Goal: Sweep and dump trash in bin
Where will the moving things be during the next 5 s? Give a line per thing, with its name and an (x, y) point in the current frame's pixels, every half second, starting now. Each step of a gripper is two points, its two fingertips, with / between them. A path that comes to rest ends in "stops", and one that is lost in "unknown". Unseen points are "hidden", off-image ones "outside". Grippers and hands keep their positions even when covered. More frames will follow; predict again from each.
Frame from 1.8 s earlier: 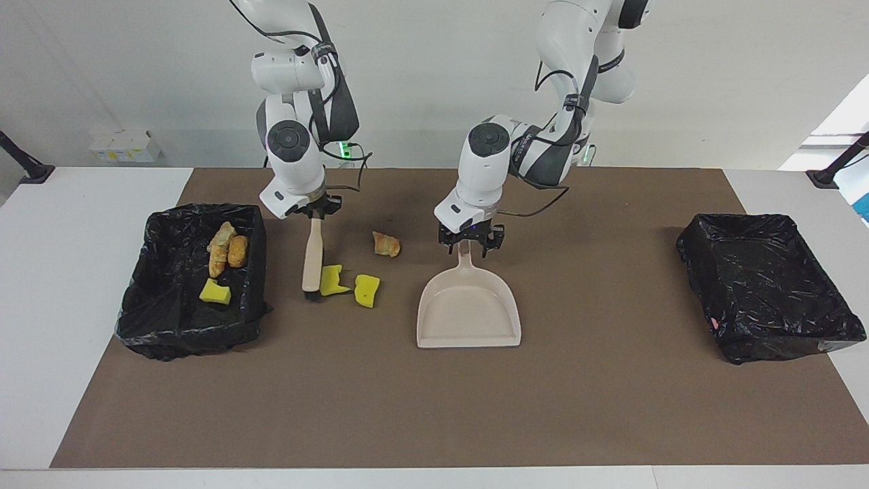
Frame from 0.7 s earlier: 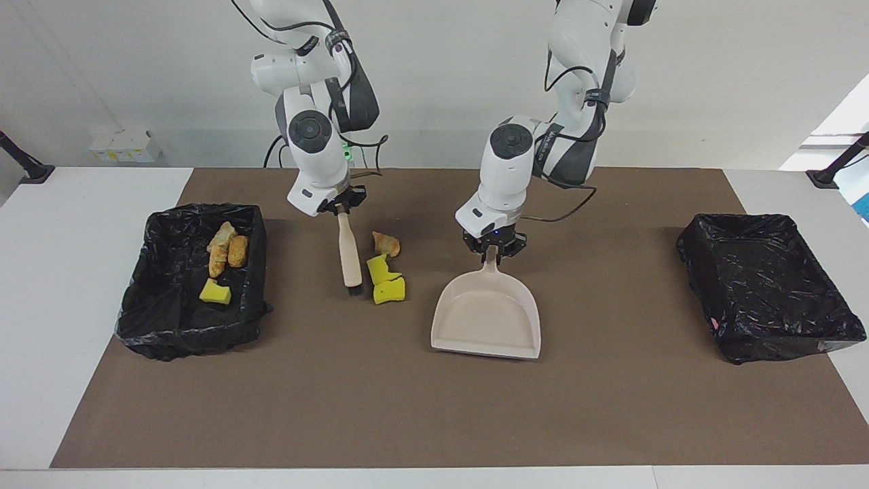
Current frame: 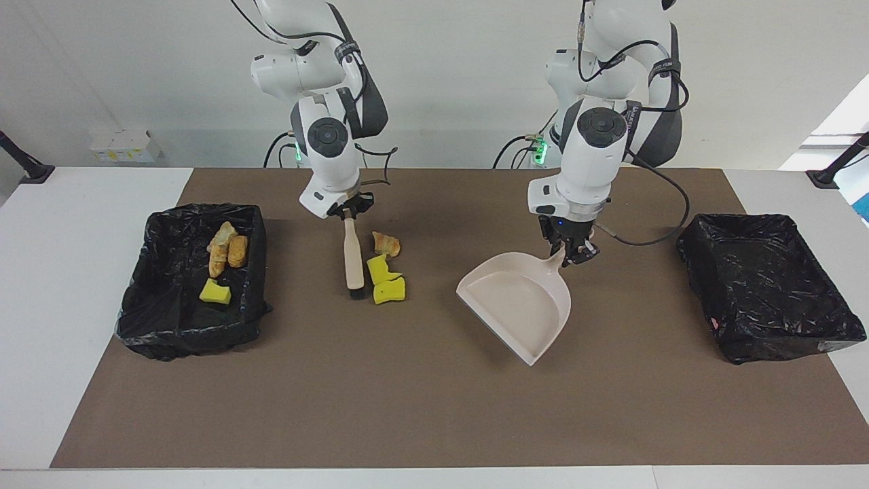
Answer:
beige hand brush: (353, 255) (358, 257) (385, 254) (434, 254) (453, 254) (432, 249) (380, 233) (377, 209) (409, 221) (446, 232) (476, 233)
beige dustpan: (519, 300) (519, 280) (515, 269) (507, 262) (506, 262) (506, 262) (507, 261) (514, 261) stops
notched yellow sponge piece: (382, 269) (382, 269) (406, 268) (454, 269) (491, 272) (512, 273) (511, 272) (517, 273) (522, 274) (523, 274) (530, 276)
yellow sponge piece: (390, 289) (390, 289) (410, 289) (457, 292) (470, 296) (474, 297) (470, 292) (475, 292) stops
brown bread piece: (386, 244) (386, 244) (399, 242) (405, 238) (405, 238) (405, 238) (405, 238) (405, 238) (419, 245) (457, 254) (521, 257)
robot's left gripper: (554, 256)/(565, 264) (560, 247)/(567, 257) (556, 240)/(561, 250) (548, 237)/(553, 246) (549, 235)/(553, 245) (549, 236)/(553, 246) (549, 237)/(553, 246) (556, 239)/(560, 248) (563, 241)/(567, 250) stops
robot's right gripper: (344, 218)/(353, 217) (351, 219)/(360, 218) (377, 220)/(386, 219) (426, 221)/(435, 220) (467, 225)/(477, 225) (440, 208)/(449, 209) (380, 195)/(389, 196) (385, 169)/(394, 171) (418, 189)/(426, 192) (448, 202)/(456, 203) (484, 197)/(493, 197)

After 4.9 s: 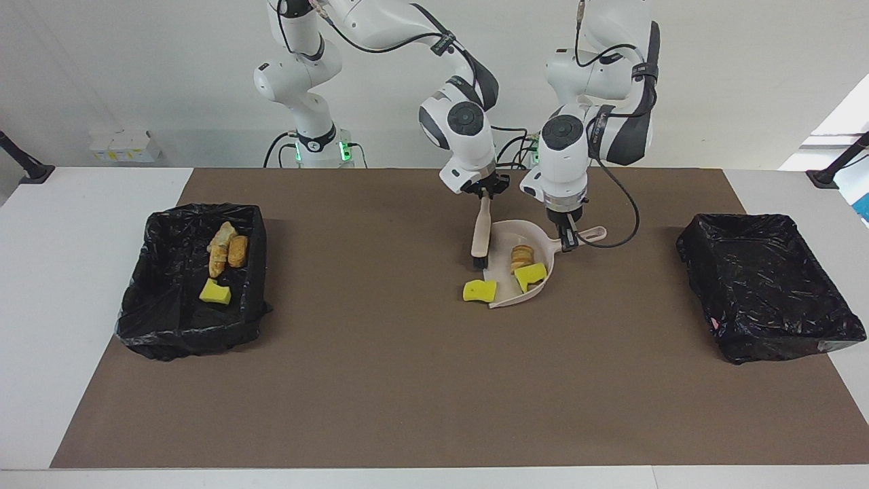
beige hand brush: (482, 230) (459, 241) (436, 253) (453, 261) (463, 256) (438, 253) (437, 226) (450, 213) (462, 202) stops
beige dustpan: (520, 261) (520, 261) (520, 261) (520, 261) (521, 262) (536, 263) (584, 257) (664, 251) (743, 247) (804, 253) (824, 250)
notched yellow sponge piece: (530, 276) (530, 276) (530, 276) (531, 275) (533, 271) (548, 272) (598, 264) (681, 257) (763, 252) (826, 255) (846, 252)
yellow sponge piece: (479, 291) (479, 291) (479, 291) (495, 285) (505, 277) (516, 276) (564, 270) (649, 265) (733, 260) (790, 266) (808, 266)
brown bread piece: (521, 257) (521, 257) (521, 257) (522, 256) (524, 253) (539, 253) (586, 245) (662, 239) (738, 234) (797, 239) (803, 239)
robot's left gripper: (563, 241)/(566, 251) (562, 242)/(566, 252) (562, 242)/(566, 252) (562, 242)/(566, 252) (562, 242)/(566, 252) (581, 248)/(584, 258) (632, 240)/(636, 250) (719, 219)/(727, 229) (800, 222)/(810, 232) outside outside
robot's right gripper: (482, 197)/(491, 197) (463, 202)/(472, 202) (428, 221)/(437, 221) (438, 235)/(446, 233) (443, 229)/(450, 225) (414, 223)/(422, 220) (424, 187)/(434, 187) (452, 177)/(460, 176) (451, 174)/(469, 173) (432, 185)/(467, 184) (376, 204)/(414, 196)

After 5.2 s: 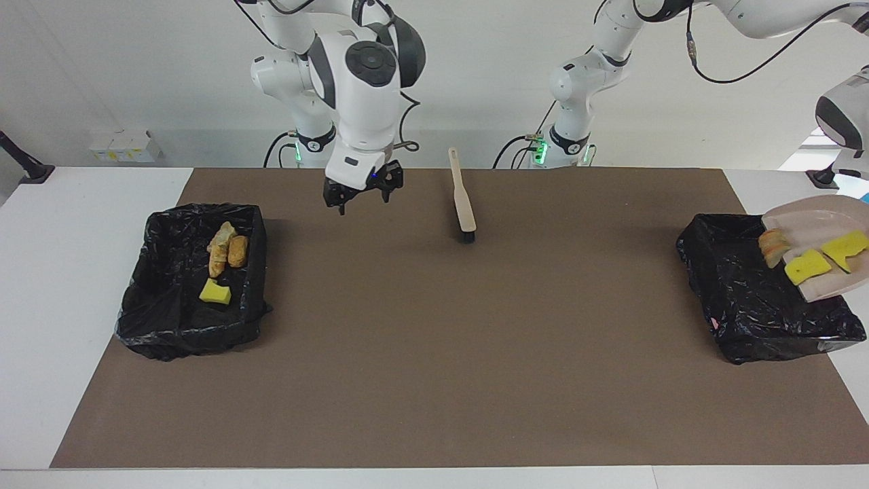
beige dustpan: (830, 246) (835, 235) (842, 234) (839, 230) (837, 217) (795, 228) (708, 267) (607, 305) (534, 309) (486, 307) (476, 311)
notched yellow sponge piece: (845, 249) (843, 242) (851, 242) (823, 248) (794, 257) (781, 261) stops
brown bread piece: (774, 246) (755, 249) (754, 249) (752, 249) (751, 249) hidden (751, 249) stops
robot's left gripper: outside outside outside outside outside (858, 172)/outside (764, 219)/(777, 229) (636, 255)/(649, 263) (540, 258)/(553, 261) (477, 258)/(490, 259) (467, 263)/(479, 264)
robot's right gripper: (343, 211)/(383, 200) (264, 220)/(311, 209) (191, 215)/(243, 213) (182, 187)/(233, 190) (187, 191)/(237, 194) (198, 188)/(246, 189) stops

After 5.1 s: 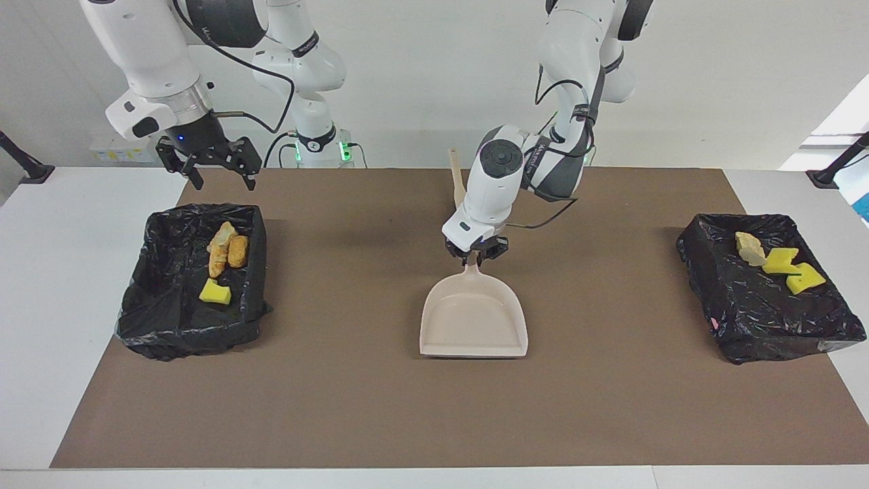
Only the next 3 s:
robot's left gripper: (464, 263)/(477, 264) (460, 262)/(479, 263) (478, 242)/(516, 242) (565, 196)/(607, 200) (649, 160)/(696, 165) (680, 146)/(729, 150) (684, 148)/(734, 152)

